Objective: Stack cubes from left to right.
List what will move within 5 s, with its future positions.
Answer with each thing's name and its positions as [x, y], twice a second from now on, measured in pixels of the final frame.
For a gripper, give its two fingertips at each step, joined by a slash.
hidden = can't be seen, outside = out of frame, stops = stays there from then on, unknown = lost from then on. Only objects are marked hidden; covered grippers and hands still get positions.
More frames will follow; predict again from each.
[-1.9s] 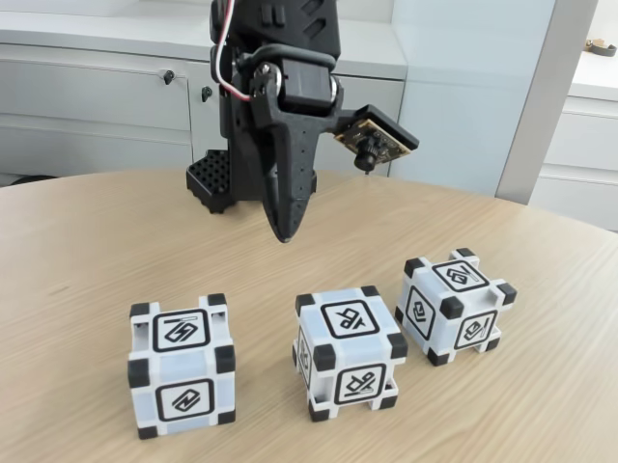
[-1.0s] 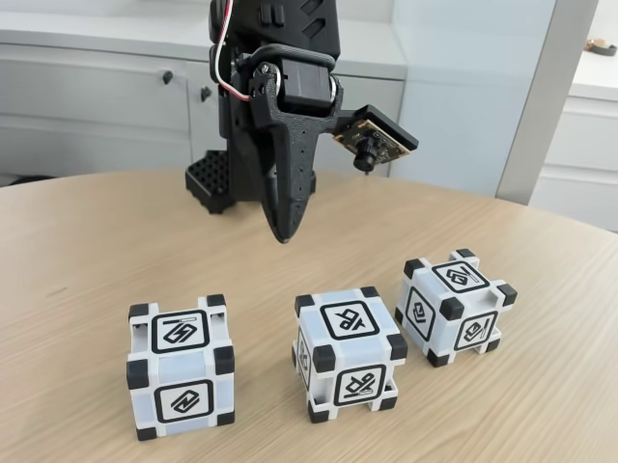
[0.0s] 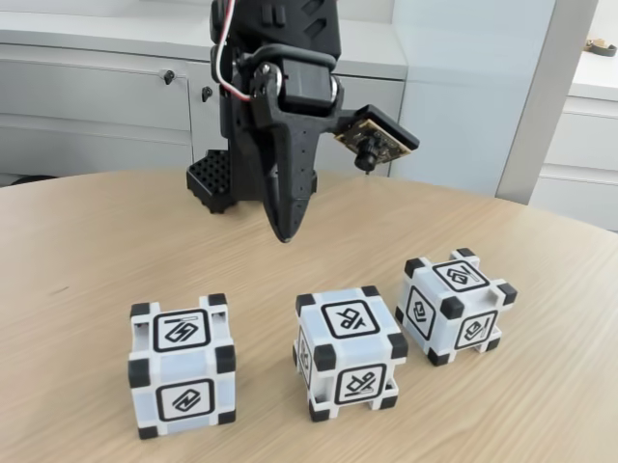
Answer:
white cube with diamond symbols: [456, 307] [456, 307] [456, 307] [456, 307] [456, 307] [454, 305] [454, 288] [486, 240] [468, 162] [288, 201] [184, 230]
black robot gripper: [286, 240]/[281, 237] [292, 212]/[287, 211] [308, 209]/[303, 205] [389, 237]/[359, 221] [542, 259]/[452, 220] [500, 321]/[436, 265] [478, 331]/[435, 279] [524, 269]/[453, 228] [513, 179]/[428, 163] [304, 232]/[280, 209] [182, 270]/[193, 240]

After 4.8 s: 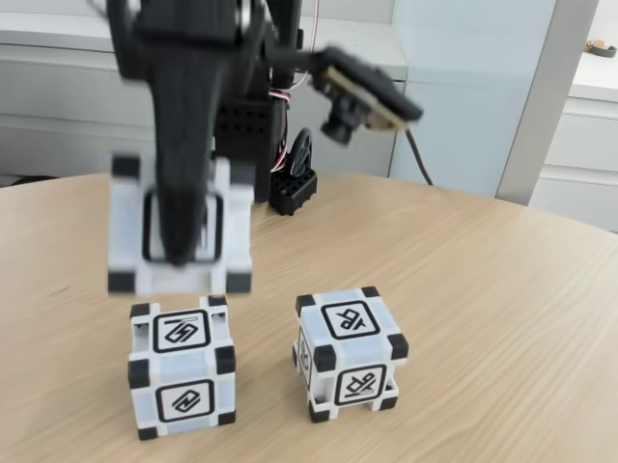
white cube with diamond symbols: [181, 225] [188, 238] [195, 251] [162, 255] [160, 265] [160, 277] [163, 284] stops
white cube with looped symbols: [349, 351] [349, 351] [349, 351] [349, 351] [349, 351] [349, 351] [349, 351] [349, 351] [349, 351] [339, 324] [356, 284]
black robot gripper: [179, 264]/[191, 236] [187, 279]/[196, 246] [195, 294]/[202, 256] [154, 299]/[174, 259] [150, 313]/[172, 268] [150, 333]/[174, 277] [176, 339]/[192, 271] [285, 293]/[258, 241] [369, 358]/[307, 271] [332, 379]/[315, 315] [343, 325]/[320, 279]

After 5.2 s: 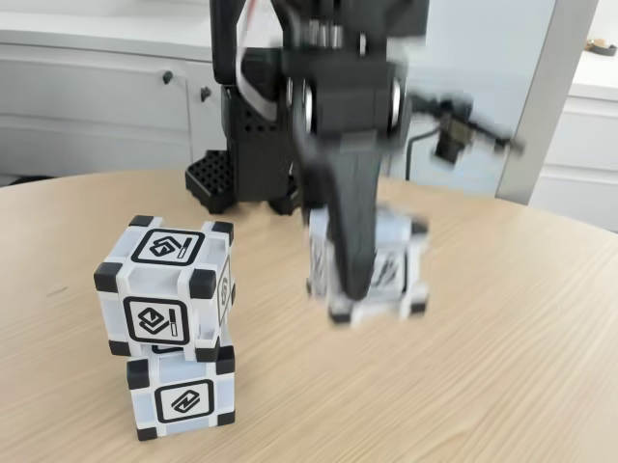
white cube with looped symbols: [367, 262] [359, 82] [211, 64] [137, 81] [127, 140] [111, 128] [116, 128] [165, 160] [194, 164] [192, 169] [166, 169]
black robot gripper: [356, 298]/[323, 255] [353, 77]/[316, 90] [173, 35]/[193, 62] [85, 62]/[131, 81] [68, 150]/[122, 144] [47, 140]/[108, 135] [49, 144]/[109, 136] [108, 187]/[147, 167] [149, 194]/[172, 173] [148, 200]/[171, 177] [120, 195]/[150, 173]

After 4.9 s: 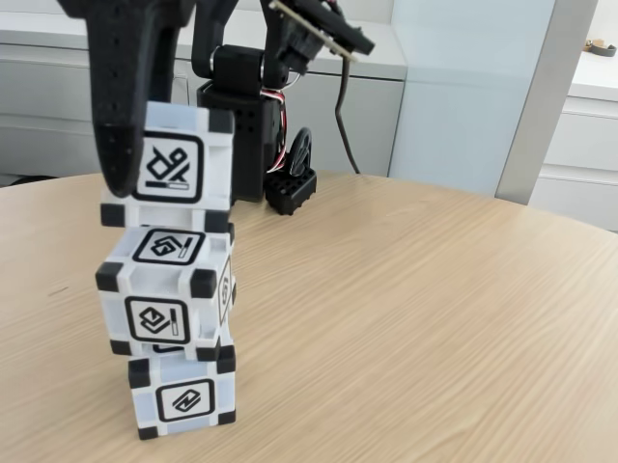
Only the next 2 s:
white cube with looped symbols: [168, 165] [157, 187] [149, 205] stops
black robot gripper: [121, 196]/[151, 174] [117, 193]/[150, 170] [113, 191]/[150, 165] [220, 164]/[224, 151] [304, 170]/[293, 164]

